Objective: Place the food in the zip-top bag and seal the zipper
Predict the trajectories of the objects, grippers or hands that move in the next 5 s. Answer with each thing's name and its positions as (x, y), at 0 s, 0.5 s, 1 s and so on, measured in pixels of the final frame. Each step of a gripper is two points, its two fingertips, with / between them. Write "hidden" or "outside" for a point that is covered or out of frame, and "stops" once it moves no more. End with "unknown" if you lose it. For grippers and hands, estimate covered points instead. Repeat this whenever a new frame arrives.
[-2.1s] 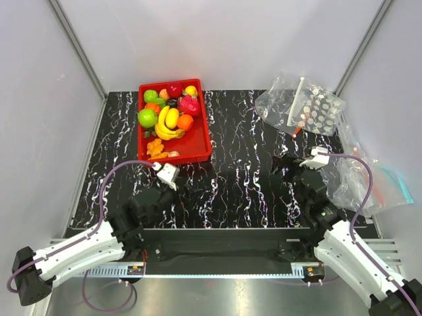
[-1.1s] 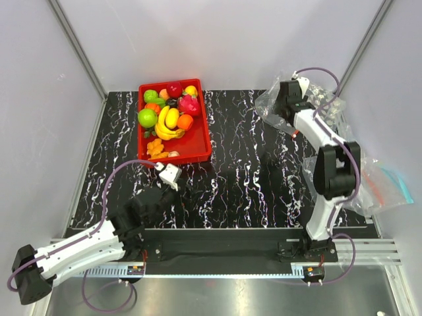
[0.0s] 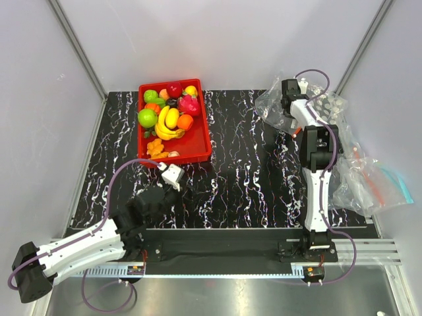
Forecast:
clear zip-top bag with white dots: (318, 107) (294, 107) (271, 133) (256, 170) (256, 169) (256, 169) (257, 169) (247, 175) (239, 180) stops
robot's left gripper: (184, 181)/(203, 192) (184, 182)/(203, 192) (184, 181)/(203, 192) (185, 182)/(204, 193) (185, 182)/(204, 192) (185, 181)/(204, 192) (186, 181)/(205, 192) (190, 182)/(209, 193) (196, 179)/(211, 184) (205, 184)/(217, 182) (206, 179)/(215, 178)
robot's right gripper: (295, 117)/(297, 117) (290, 124)/(290, 124) (252, 159)/(253, 159) (240, 176)/(249, 173) (236, 183)/(250, 177) (237, 180)/(248, 175) (243, 177)/(243, 177) (230, 175)/(230, 175) (224, 185)/(224, 185) stops

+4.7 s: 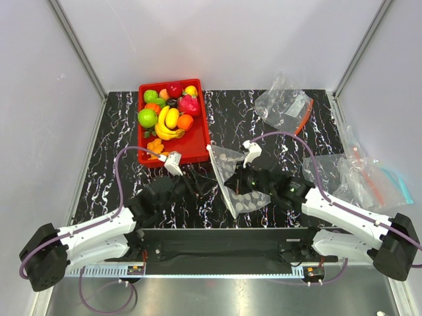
clear zip-top bag with white dots: (241, 180) (241, 180) (241, 180) (241, 180) (241, 180) (242, 182) (240, 181) (239, 179) (241, 181) (246, 183) (253, 185)
robot's left gripper: (206, 183)/(216, 181) (208, 178)/(215, 177) (207, 177)/(214, 175) (206, 175)/(213, 173) (211, 174)/(217, 172) (220, 175)/(220, 175) (220, 175)/(220, 175) (218, 174)/(218, 174) (217, 178)/(217, 178) (214, 179)/(214, 179) (210, 181)/(218, 182)
robot's right gripper: (226, 183)/(226, 183) (226, 182)/(226, 182) (226, 183)/(226, 183) (226, 183)/(226, 183) (226, 183)/(226, 183) (226, 185)/(228, 184) (216, 190)/(227, 186) (222, 185)/(229, 182) (230, 182)/(232, 182) (248, 170)/(248, 170) (264, 171)/(264, 171)

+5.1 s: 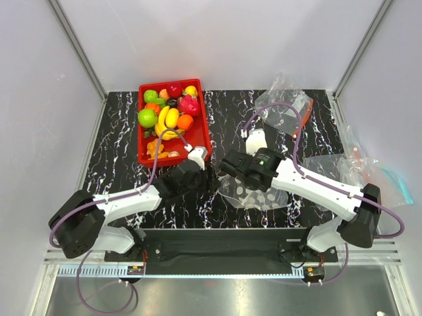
clear zip-top bag with white dots: (254, 186) (261, 179) (262, 178) (261, 178) (258, 177) (258, 177) (258, 177) (256, 176) (253, 175) (251, 172) (252, 171)
yellow banana bunch: (166, 127) (166, 127) (166, 127) (166, 127) (166, 125) (167, 124) (167, 124) (165, 122) (171, 126) (192, 143) (203, 167)
large green apple: (147, 118) (147, 118) hidden hidden (147, 118) hidden (146, 118) (146, 118) hidden (173, 132) (181, 140)
robot's left gripper: (207, 181)/(220, 183) (192, 163)/(212, 164) (156, 142)/(176, 133) (157, 142)/(175, 133) (156, 143)/(173, 133) (153, 141)/(170, 129) (156, 137)/(170, 123) (155, 139)/(162, 133) (156, 138)/(164, 132) (183, 151)/(193, 149) (188, 176)/(198, 176)
robot's right gripper: (265, 171)/(265, 171) (262, 166)/(262, 166) (264, 165)/(264, 165) (261, 164)/(261, 164) (256, 165)/(256, 165) (256, 165)/(256, 165) (255, 165)/(255, 165) (255, 164)/(255, 164) (254, 164)/(254, 164) (250, 161)/(250, 161) (249, 159)/(249, 159)

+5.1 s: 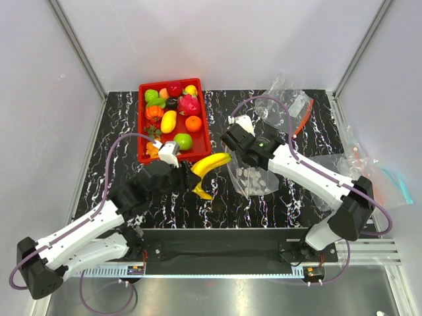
clear zip-top bag with white dots: (252, 171) (252, 172) (252, 174) (252, 183) (249, 189) (243, 188) (240, 186) (242, 185) (243, 184) (250, 178) (261, 170)
yellow banana bunch: (206, 172) (212, 174) (217, 173) (221, 175) (226, 177) (229, 180) (233, 186) (239, 188) (241, 188) (250, 183) (262, 174)
large green apple: (183, 142) (190, 139) (188, 135) (191, 136) (193, 136) (191, 136) (192, 136) (194, 136) stops
robot's left gripper: (190, 176)/(200, 177) (197, 177)/(207, 180) (200, 172)/(211, 175) (206, 174)/(217, 178) (209, 170)/(220, 174) (210, 167)/(221, 170) (207, 169)/(227, 173) (197, 173)/(216, 176) (216, 183)/(217, 183) (226, 175)/(226, 175) (216, 168)/(232, 173)
robot's right gripper: (249, 159)/(249, 159) (248, 160)/(248, 160) (244, 162)/(244, 162) (237, 168)/(237, 168) (235, 175)/(235, 175) (231, 175)/(231, 175) (234, 172)/(234, 172) (235, 171)/(235, 171) (236, 171)/(236, 171) (249, 171)/(249, 171) (263, 155)/(263, 155)

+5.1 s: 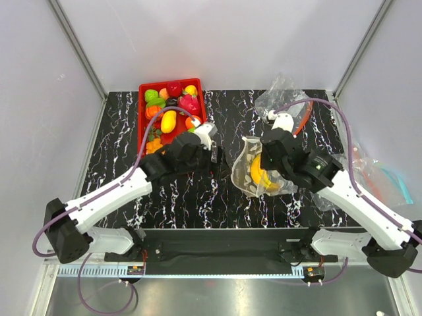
clear zip-top bag with white dots: (262, 169) (253, 181) (250, 181) (249, 181) (249, 181) (249, 180) (249, 180) (253, 178) (253, 178) (246, 181) (245, 181)
yellow banana bunch: (264, 172) (253, 184) (250, 185) (249, 185) (249, 185) (249, 184) (250, 184) (256, 180) (256, 180) (248, 184) (248, 184)
large green apple: (195, 136) (195, 136) (195, 136) (191, 135) (186, 132) (223, 164) (234, 178) (245, 179) (247, 176) (238, 171) (240, 173)
robot's left gripper: (212, 164)/(230, 170) (170, 143)/(192, 140) (177, 136)/(197, 133) (183, 141)/(199, 138) (179, 136)/(195, 133) (214, 167)/(229, 172) (225, 184)/(240, 189) (239, 185)/(253, 189) (239, 180)/(253, 182) (227, 175)/(240, 176) (240, 186)/(252, 189)
robot's right gripper: (263, 155)/(263, 155) (259, 162)/(259, 162) (255, 166)/(255, 166) (253, 167)/(253, 167) (252, 167)/(252, 167) (250, 167)/(250, 167) (249, 166)/(249, 166) (247, 167)/(247, 167) (247, 166)/(247, 166) (245, 167)/(245, 167) (240, 165)/(240, 165)

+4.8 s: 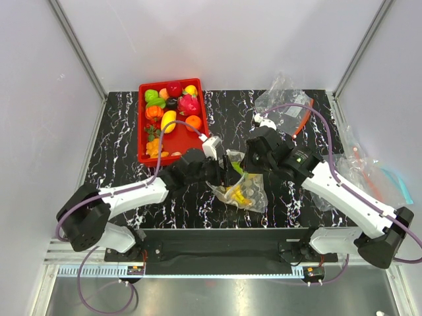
clear zip-top bag with white dots: (240, 182) (252, 180) (249, 183) (249, 183) (251, 183) (256, 184) (256, 184) stops
yellow banana bunch: (242, 186) (256, 182) (253, 187) stops
large green apple: (234, 171) (249, 176) (246, 176) (246, 176) (254, 180) (261, 187) (264, 181) (265, 184) (265, 187) stops
robot's left gripper: (232, 176)/(244, 179) (241, 186)/(254, 188) (238, 181)/(251, 182) (238, 183)/(251, 185) (245, 185)/(257, 187) (250, 189)/(266, 191) (250, 187)/(265, 189) (251, 186)/(261, 187) (235, 178)/(249, 182) (192, 157)/(210, 158) (173, 150)/(193, 148)
robot's right gripper: (242, 165)/(242, 165) (241, 164)/(241, 164) (242, 160)/(255, 161) (269, 168)/(281, 171) (270, 182)/(281, 189) (277, 181)/(285, 189) (279, 181)/(287, 188) (279, 172)/(284, 175) (266, 177)/(271, 180) (251, 161)/(262, 162) (242, 174)/(253, 172)

